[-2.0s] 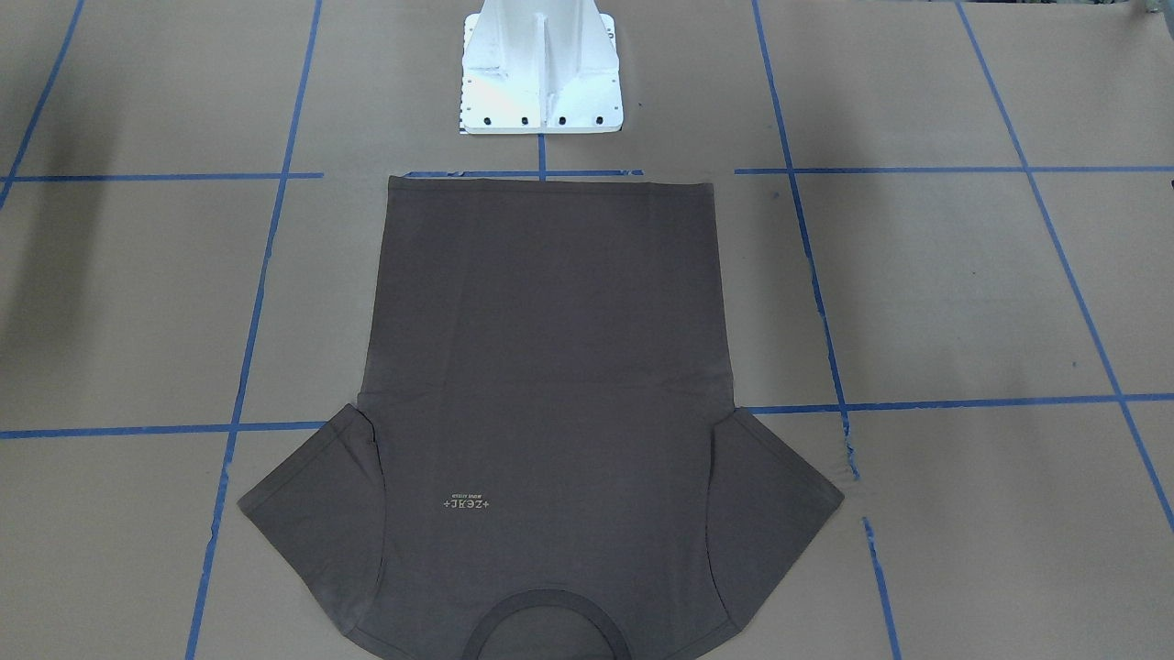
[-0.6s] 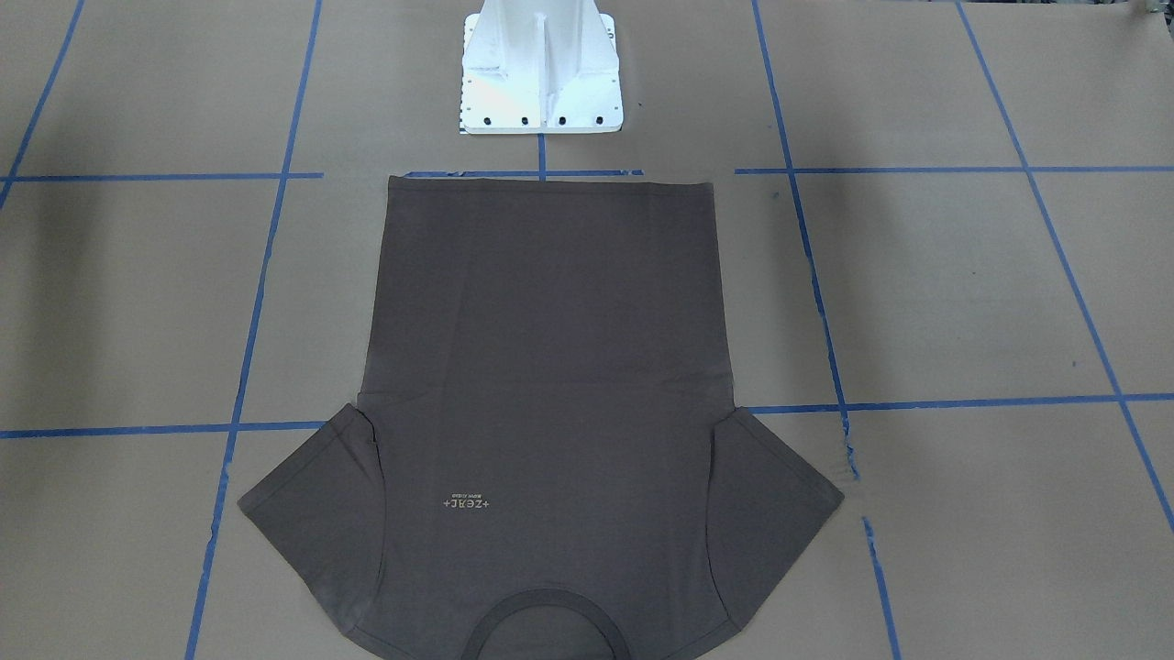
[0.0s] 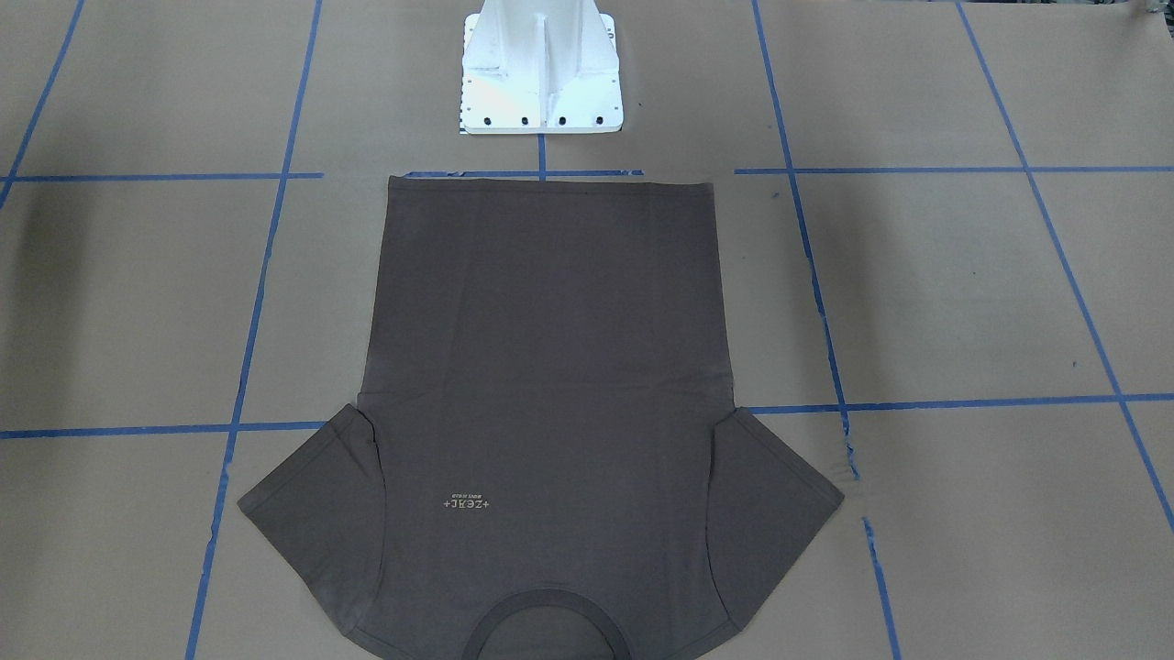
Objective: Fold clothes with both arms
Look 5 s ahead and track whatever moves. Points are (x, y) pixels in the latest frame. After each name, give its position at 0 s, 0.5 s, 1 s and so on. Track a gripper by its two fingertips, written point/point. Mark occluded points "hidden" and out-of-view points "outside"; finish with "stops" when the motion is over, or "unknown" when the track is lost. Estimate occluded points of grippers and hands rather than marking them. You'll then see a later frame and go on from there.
robot's left gripper: outside outside/(1163, 319) outside/(1132, 321) stops
robot's right gripper: outside outside (147, 494)/(74, 496) (248, 516)/(191, 514) (274, 514)/(225, 513) (283, 508)/(236, 507) (276, 509)/(252, 509) (294, 513)/(293, 513) (375, 507)/(373, 506) (436, 500)/(434, 500) (461, 500)/(408, 500)

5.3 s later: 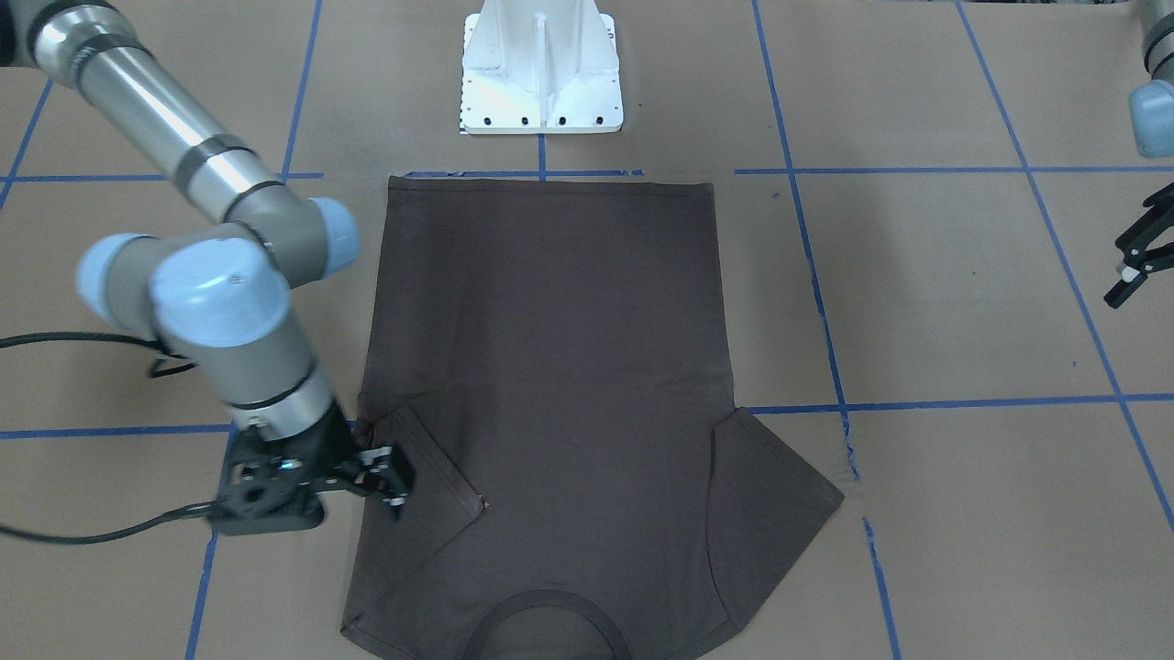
robot's left gripper: outside/(1111, 309) (1081, 394)/(1002, 355) (969, 431)/(905, 421) (881, 476)/(833, 477) (868, 491)/(821, 489) (851, 498)/(808, 497) (850, 499)/(808, 498) (836, 501)/(810, 500) (807, 501)/(805, 500) (731, 495)/(729, 495) (683, 492)/(681, 492)
robot's right gripper: (400, 512)/(320, 519) (162, 498)/(76, 516) (44, 464)/outside (35, 444)/outside stops

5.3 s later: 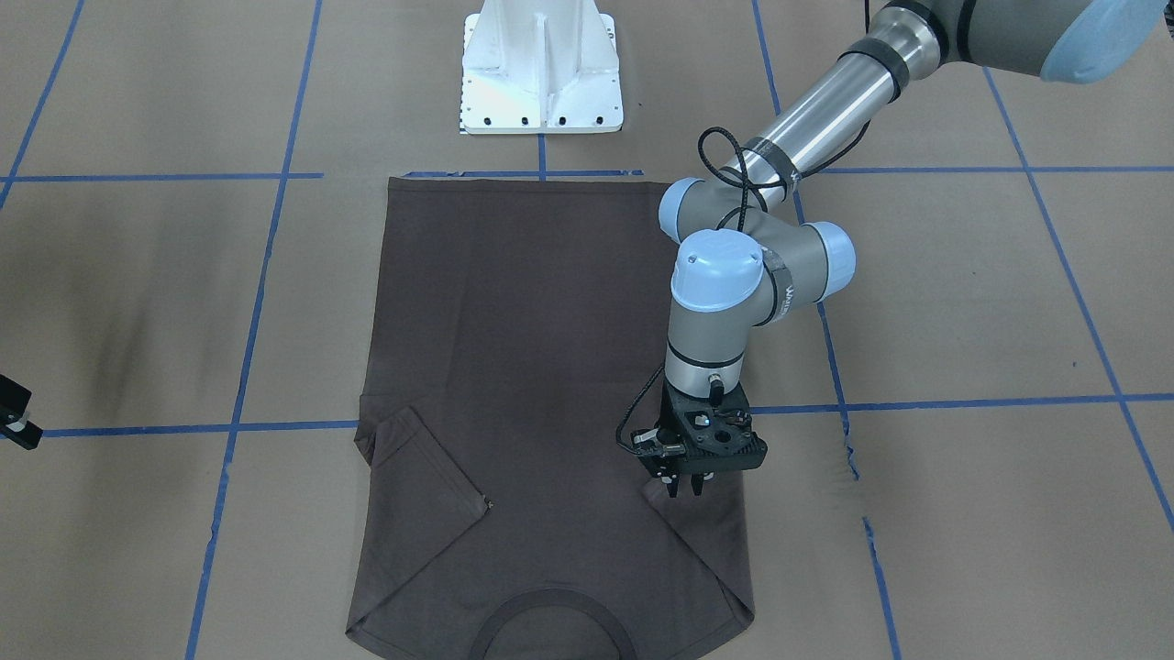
robot's left gripper: (695, 488)/(662, 489) (722, 427)/(652, 420) (725, 328)/(663, 316) (728, 220)/(673, 211) (723, 197)/(687, 195) (719, 195)/(689, 194) (712, 193)/(689, 192) (700, 191)/(694, 190) (690, 187)/(689, 187) (677, 183)/(677, 183) (676, 182)/(675, 182)
robot's right gripper: (42, 442)/outside (207, 383)/(131, 398) (388, 236)/(323, 238) (428, 178)/(367, 181) (426, 169)/(368, 174) (425, 169)/(367, 174) (424, 169)/(366, 175) (422, 171)/(364, 176) (422, 174)/(366, 178) (421, 187)/(379, 187) (411, 196)/(382, 196)

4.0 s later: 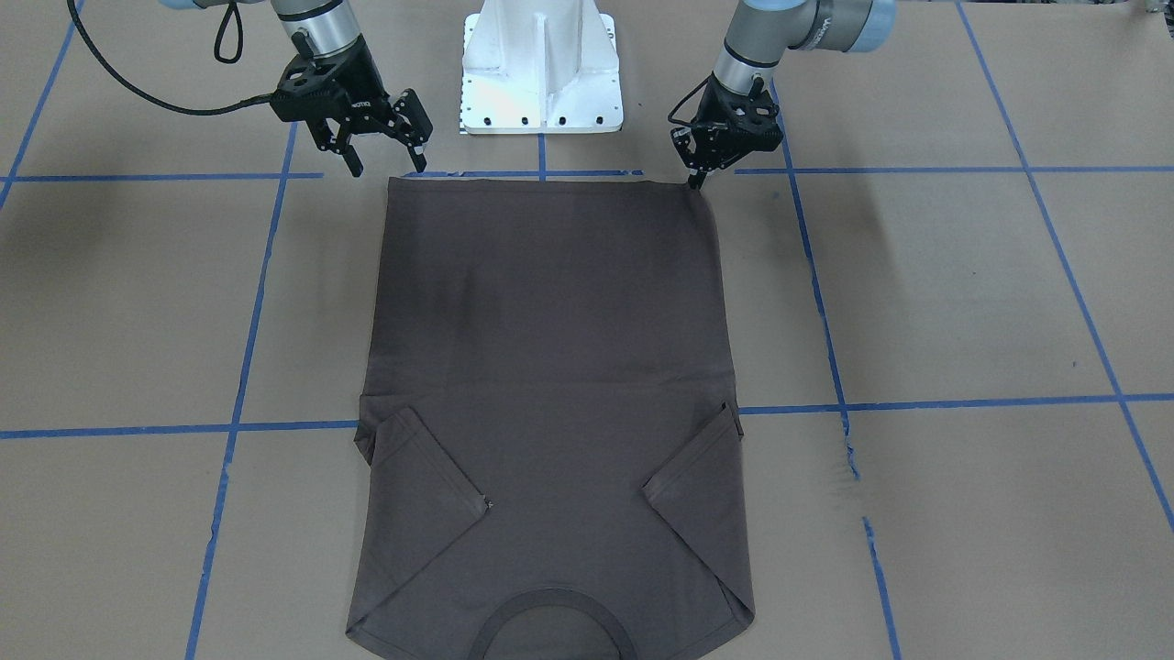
dark brown T-shirt: (552, 425) (551, 426) (550, 427) (550, 427) (550, 427) (550, 427) (550, 426) (547, 357) (545, 314) (545, 335) (549, 367)
robot's left gripper: (690, 187)/(690, 187) (677, 183)/(677, 183) (676, 182)/(675, 182) (676, 182)/(675, 182) (676, 183)/(676, 183) (676, 183)/(676, 183) (673, 181)/(672, 181) (652, 94)/(652, 93) (662, 45)/(661, 45) (703, 120)/(702, 120) (734, 226)/(733, 226)
robot's right gripper: (422, 174)/(365, 178) (421, 186)/(379, 186) (412, 196)/(382, 196) (411, 195)/(385, 194) (408, 193)/(382, 192) (400, 193)/(388, 193) (401, 186)/(400, 186) (391, 118)/(390, 118) (367, 74)/(365, 74) (341, 148)/(339, 148) (322, 232)/(321, 232)

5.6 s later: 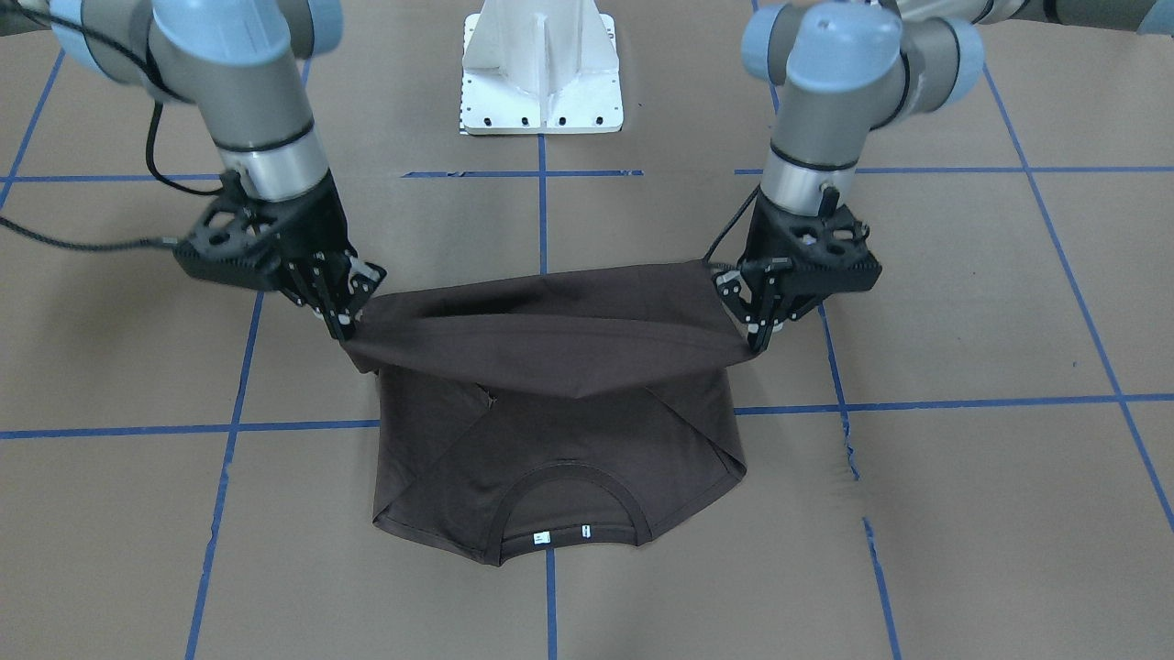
dark brown T-shirt: (552, 403) (556, 409) (559, 415) (561, 418) (561, 418) (561, 418) (561, 418) (561, 418) (568, 421) (578, 426) (638, 453)
robot's left gripper: (756, 346)/(756, 346) (756, 428)/(756, 428) (764, 460)/(763, 460) (779, 442)/(737, 439) (785, 342)/(723, 332) (728, 288)/(699, 286) (721, 288)/(712, 287) (723, 288)/(713, 287) (718, 287)/(717, 287) (745, 306)/(745, 306) (852, 410)/(851, 410)
robot's right gripper: (346, 335)/(344, 334) (369, 458)/(367, 458) (362, 493)/(360, 492) (384, 482)/(342, 475) (391, 455)/(319, 448) stops

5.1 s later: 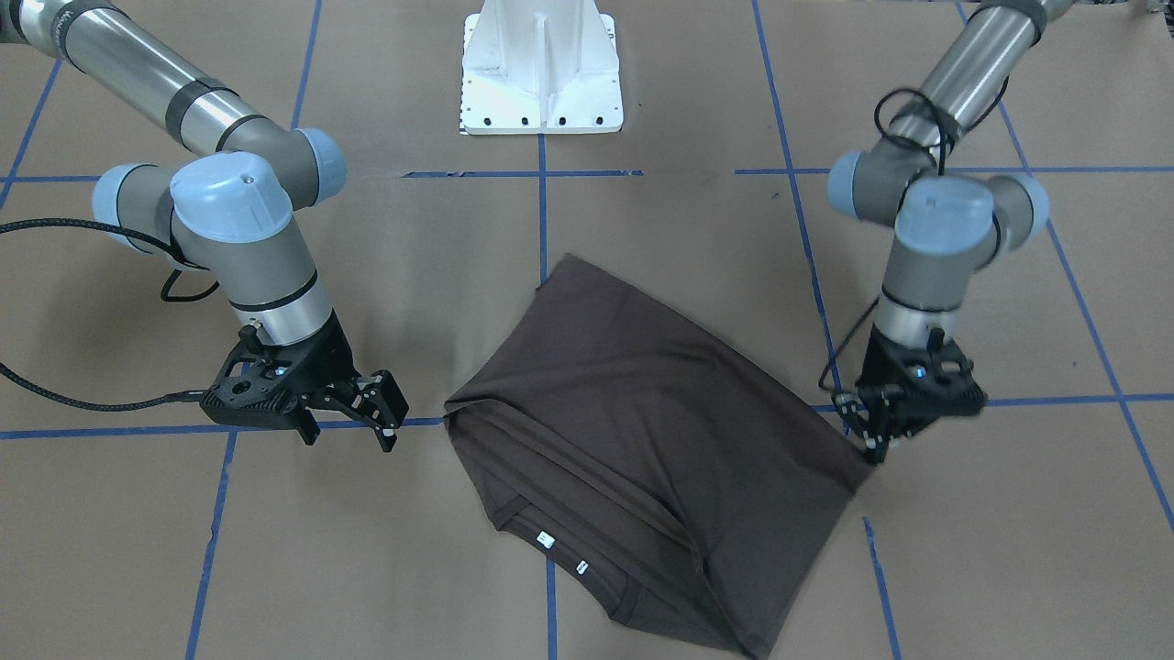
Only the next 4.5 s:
dark brown T-shirt: (655, 460) (672, 471) (688, 482) (703, 491) stops
robot's left gripper: (871, 456)/(870, 456) (918, 588)/(917, 588) (947, 551)/(895, 547) (950, 520)/(871, 511) stops
robot's right gripper: (388, 446)/(318, 440) (400, 428)/(330, 424) (460, 413)/(392, 409) (528, 470)/(471, 461) (540, 495)/(496, 486) (536, 492)/(495, 484) (534, 490)/(498, 483) (540, 486)/(507, 479) (533, 482)/(525, 480) (539, 469)/(538, 469)

